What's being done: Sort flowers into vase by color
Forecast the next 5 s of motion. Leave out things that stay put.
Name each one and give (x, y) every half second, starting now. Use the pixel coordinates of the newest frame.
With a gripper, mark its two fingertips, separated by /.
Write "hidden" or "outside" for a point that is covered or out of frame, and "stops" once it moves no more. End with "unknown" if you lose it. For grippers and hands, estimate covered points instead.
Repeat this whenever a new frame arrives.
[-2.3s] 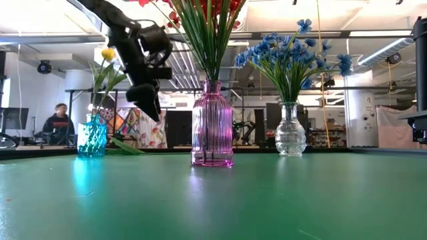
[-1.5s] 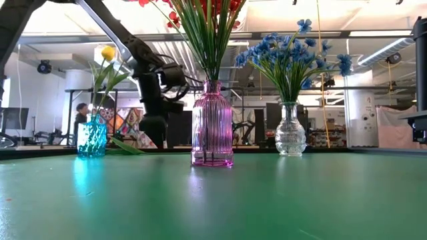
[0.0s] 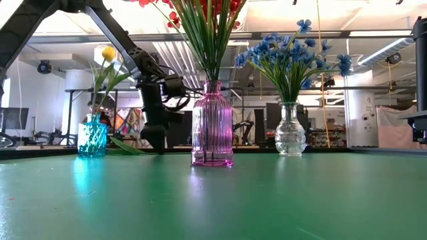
yellow tulip with green stem: (127, 148) (127, 148) (127, 148) (127, 148) (127, 148) (127, 148) (127, 148) (127, 148) (128, 148) (132, 142) (141, 125)
robot's left gripper: (162, 148)/(161, 153) (163, 150)/(163, 150) (174, 130)/(174, 130) (159, 134)/(160, 134) (143, 146)/(143, 149) (144, 147)/(144, 150) (143, 153)/(143, 155) (144, 153)/(144, 153) (146, 152)/(146, 152) (149, 148)/(149, 148) (165, 117)/(165, 117)

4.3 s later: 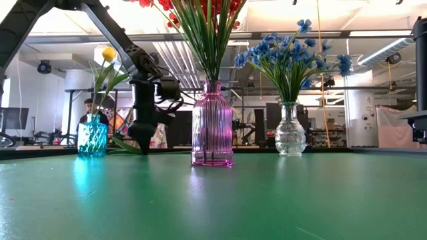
yellow tulip with green stem: (128, 148) (137, 132) (159, 99) (159, 46) (144, 17) (134, 11) (134, 9) (143, 6) (151, 7) stops
robot's left gripper: (147, 152)/(147, 152) (159, 132)/(159, 132) (179, 86)/(179, 86) (179, 16)/(179, 16) outside outside outside outside outside outside outside

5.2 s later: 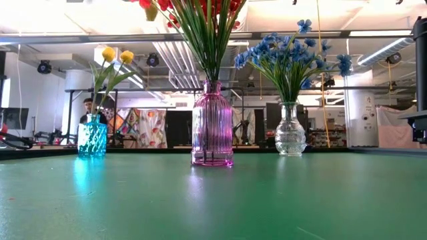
robot's left gripper: outside outside outside outside outside outside outside outside outside outside (103, 17)/(103, 17)

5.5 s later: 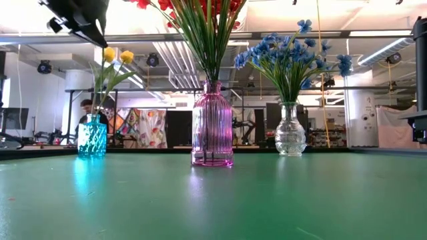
yellow tulip with green stem: (103, 31) (102, 37) (102, 43) (102, 48) (102, 53) (102, 60) (104, 73) (106, 87) stops
robot's left gripper: (105, 46)/(105, 46) (105, 62)/(105, 62) (104, 67)/(104, 67) (101, 65)/(101, 65) (100, 71)/(100, 71) (100, 78)/(100, 78) (88, 79)/(96, 78) (88, 75)/(101, 68) (93, 33)/(94, 15) outside outside

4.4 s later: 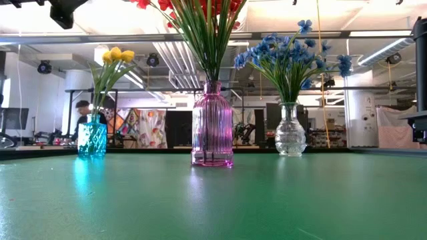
robot's left gripper: outside outside outside outside outside outside (65, 15)/(65, 15) (72, 24)/(72, 24) (73, 29)/(73, 29) stops
robot's right gripper: outside outside outside outside outside outside (343, 20)/(342, 21) stops

